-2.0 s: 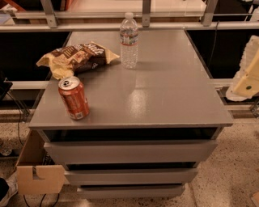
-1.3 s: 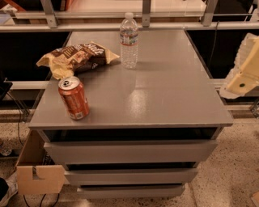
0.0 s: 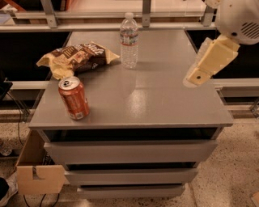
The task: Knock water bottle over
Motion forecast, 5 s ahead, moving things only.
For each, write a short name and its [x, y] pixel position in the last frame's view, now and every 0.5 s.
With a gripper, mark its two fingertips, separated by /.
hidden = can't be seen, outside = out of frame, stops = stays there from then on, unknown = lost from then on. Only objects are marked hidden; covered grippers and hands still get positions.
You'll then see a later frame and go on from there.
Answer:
robot gripper with yellow fingers: [188, 83]/[205, 1] [177, 78]/[191, 5] [166, 73]/[177, 9] [158, 70]/[169, 13] [151, 68]/[164, 19] [140, 64]/[160, 22] [133, 61]/[155, 24] [132, 61]/[155, 24] [130, 59]/[154, 25] [125, 57]/[149, 25] [119, 53]/[142, 25]

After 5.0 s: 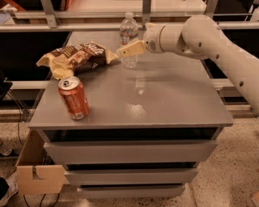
clear plastic water bottle: [129, 42] [129, 41] [129, 41] [132, 40] [135, 40] [141, 37] [149, 36] [153, 45] [155, 57] [157, 63] [157, 68]
robot gripper with yellow fingers: [119, 53]/[142, 25] [118, 47]/[134, 28] [117, 40]/[126, 30] [121, 39]/[127, 29] [123, 38]/[129, 28] [129, 37]/[135, 27] [136, 39]/[141, 28] [141, 51]/[143, 39] [144, 63]/[146, 50] [148, 70]/[149, 57] [149, 76]/[150, 62]

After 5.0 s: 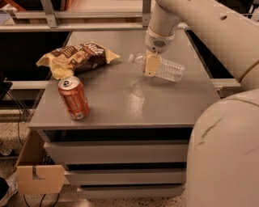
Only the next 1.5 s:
clear plastic water bottle: [157, 68] [157, 68] [157, 65] [157, 61]
robot gripper with yellow fingers: [149, 76]/[150, 62] [148, 77]/[150, 63] [148, 81]/[150, 58] [148, 86]/[151, 53]

